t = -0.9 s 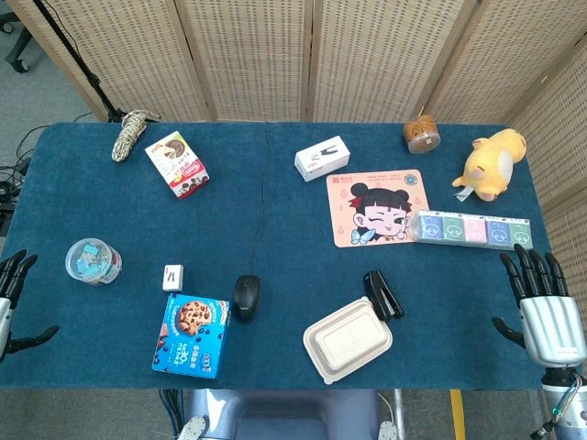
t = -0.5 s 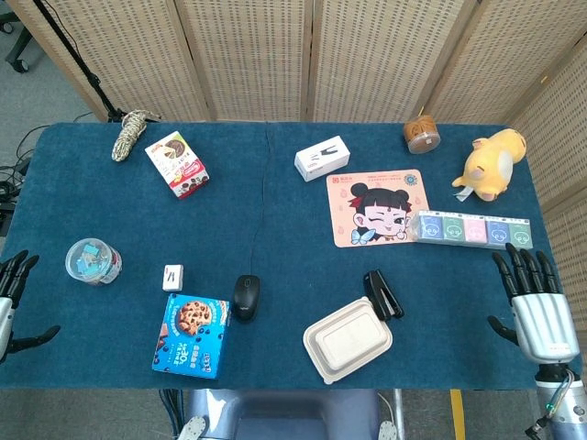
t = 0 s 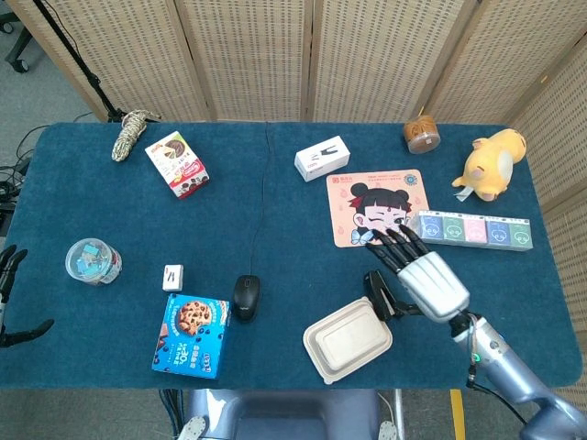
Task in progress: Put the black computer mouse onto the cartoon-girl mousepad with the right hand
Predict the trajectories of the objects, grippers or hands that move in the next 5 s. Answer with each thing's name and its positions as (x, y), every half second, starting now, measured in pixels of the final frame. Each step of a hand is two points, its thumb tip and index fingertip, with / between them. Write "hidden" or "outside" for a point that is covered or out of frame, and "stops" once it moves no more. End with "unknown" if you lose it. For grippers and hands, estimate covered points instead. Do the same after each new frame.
black computer mouse: (246, 297) (246, 297) (246, 297) (246, 297) (246, 297) (246, 297) (246, 297) (249, 296) (260, 291) (297, 248) (353, 215)
left robot hand: (53, 322)/(27, 251) (44, 313)/(13, 244) (46, 314)/(18, 245) (50, 314)/(23, 244) (54, 312)/(30, 243) (54, 312)/(29, 242) (52, 312)/(26, 242) (51, 312)/(26, 242) (53, 313)/(28, 244) (53, 313)/(28, 244) (58, 313)/(36, 245)
right robot hand: (393, 307)/(367, 245) (309, 324)/(260, 286) (287, 313)/(238, 286) (270, 306)/(230, 287) (261, 307)/(224, 291) (257, 308)/(222, 294) (254, 309)/(221, 295) (253, 309)/(233, 298) (260, 308)/(238, 291) (293, 265)/(272, 251) (350, 235)/(331, 218)

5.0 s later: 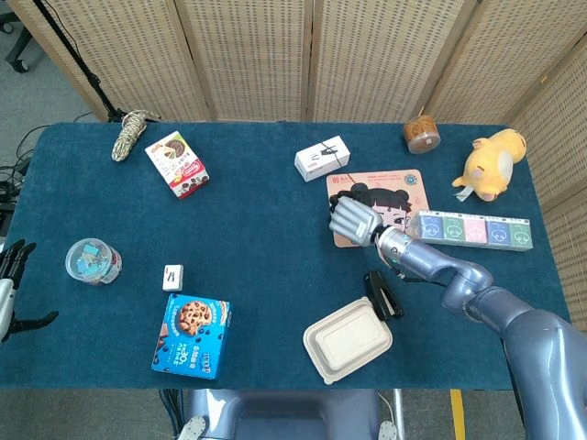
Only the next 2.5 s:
black computer mouse: (353, 215) (370, 211) (380, 209) stops
right robot hand: (350, 235)/(331, 218) (365, 231)/(346, 214) (372, 230)/(354, 212) (373, 230)/(351, 208) (371, 225)/(346, 200) (383, 218)/(353, 180)

